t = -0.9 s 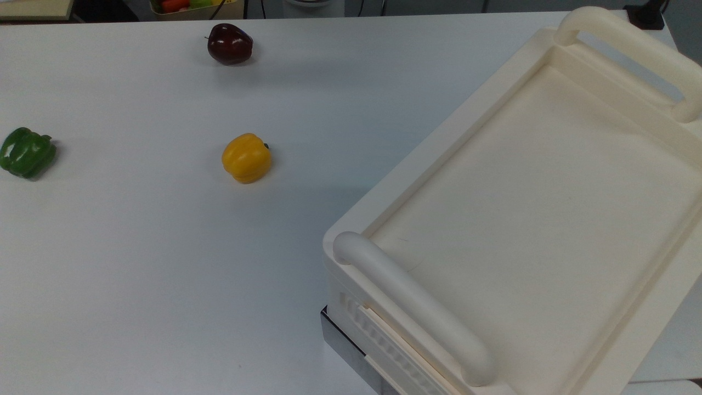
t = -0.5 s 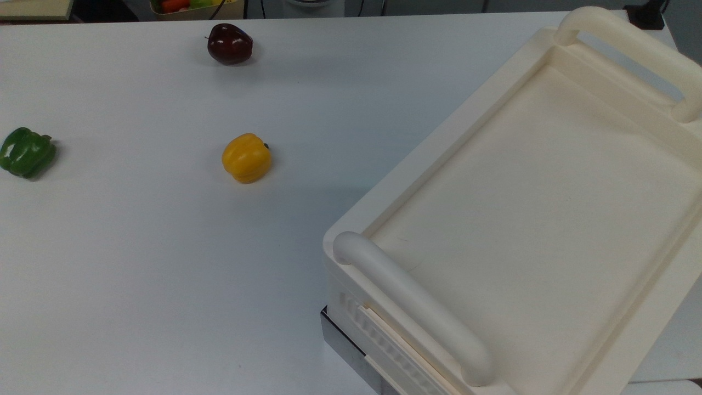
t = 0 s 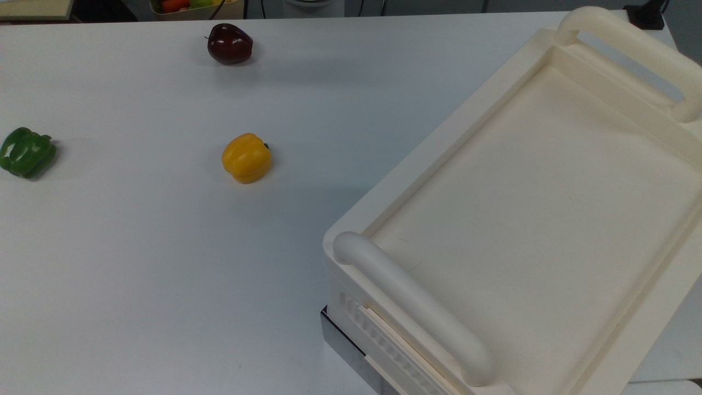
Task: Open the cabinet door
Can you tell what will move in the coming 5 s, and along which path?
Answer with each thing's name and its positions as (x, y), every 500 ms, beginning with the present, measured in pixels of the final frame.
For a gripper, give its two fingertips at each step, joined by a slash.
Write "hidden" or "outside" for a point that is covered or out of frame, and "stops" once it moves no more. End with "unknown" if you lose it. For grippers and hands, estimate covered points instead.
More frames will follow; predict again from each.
gripper: outside (206, 3)/outside (268, 52)/(331, 28) (385, 62)/(440, 32) (446, 109)/(480, 87) (455, 127)/(476, 113) (456, 127)/(477, 113) (456, 127)/(479, 112) (470, 124)/(492, 108) (476, 121)/(484, 116) (475, 120)/(483, 115)

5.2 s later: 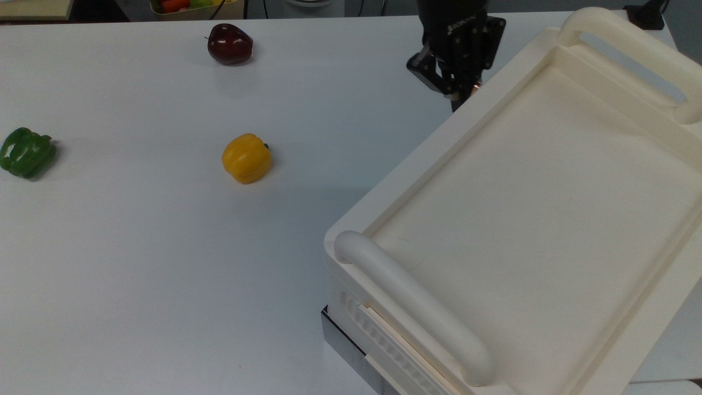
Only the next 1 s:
white cabinet door with copper handle: (422, 167) (376, 147) (299, 162)
gripper: (464, 112)/(472, 107) (371, 75)/(382, 70) (213, 47)/(260, 40)

